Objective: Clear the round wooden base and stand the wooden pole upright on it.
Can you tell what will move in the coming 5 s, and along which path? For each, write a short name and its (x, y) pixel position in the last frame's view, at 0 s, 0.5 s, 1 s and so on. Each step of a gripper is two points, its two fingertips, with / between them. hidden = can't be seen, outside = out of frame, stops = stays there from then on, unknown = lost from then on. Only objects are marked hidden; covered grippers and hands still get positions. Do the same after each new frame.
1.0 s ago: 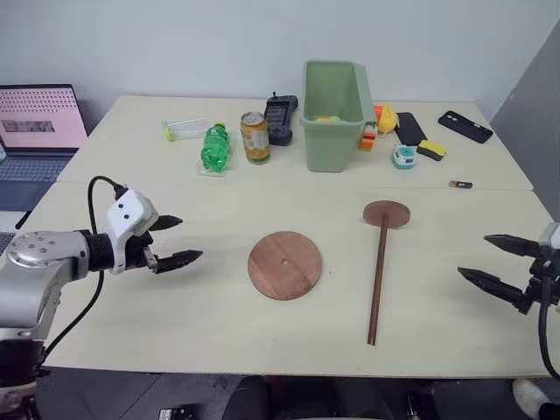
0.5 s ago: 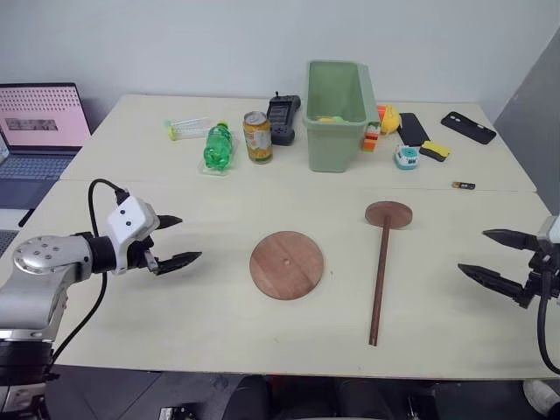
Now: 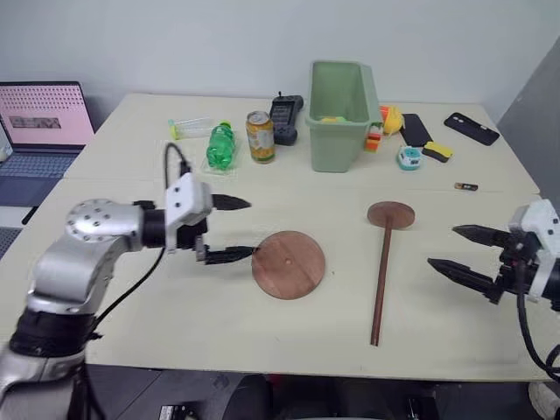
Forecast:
wooden pole with round top: (382, 251) (382, 251) (382, 251) (382, 251) (379, 239) (335, 175) (285, 144) (269, 178) (268, 189) (267, 198) (266, 199)
left gripper: (252, 205)/(260, 249) (286, 218)/(290, 264) (302, 228)/(304, 277) (318, 239)/(318, 289) (313, 235)/(313, 284) (275, 222)/(279, 269) (229, 233)/(235, 278) (232, 237)/(236, 283) stops
right gripper: (452, 228)/(427, 260) (425, 226)/(403, 248) (398, 230)/(384, 245) (372, 233)/(365, 241) (367, 214)/(363, 229) (323, 168)/(319, 173) (271, 147)/(265, 155) (255, 182)/(251, 188) (256, 192)/(252, 199) (258, 201)/(252, 209) (258, 203)/(252, 211)

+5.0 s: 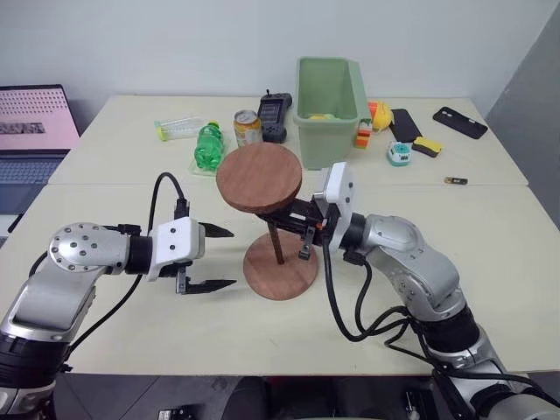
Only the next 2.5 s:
right gripper: (258, 203)/(252, 211) (270, 200)/(262, 213) (260, 200)/(254, 208) (263, 205)/(257, 213) (277, 234)/(269, 248) (279, 238)/(268, 261)

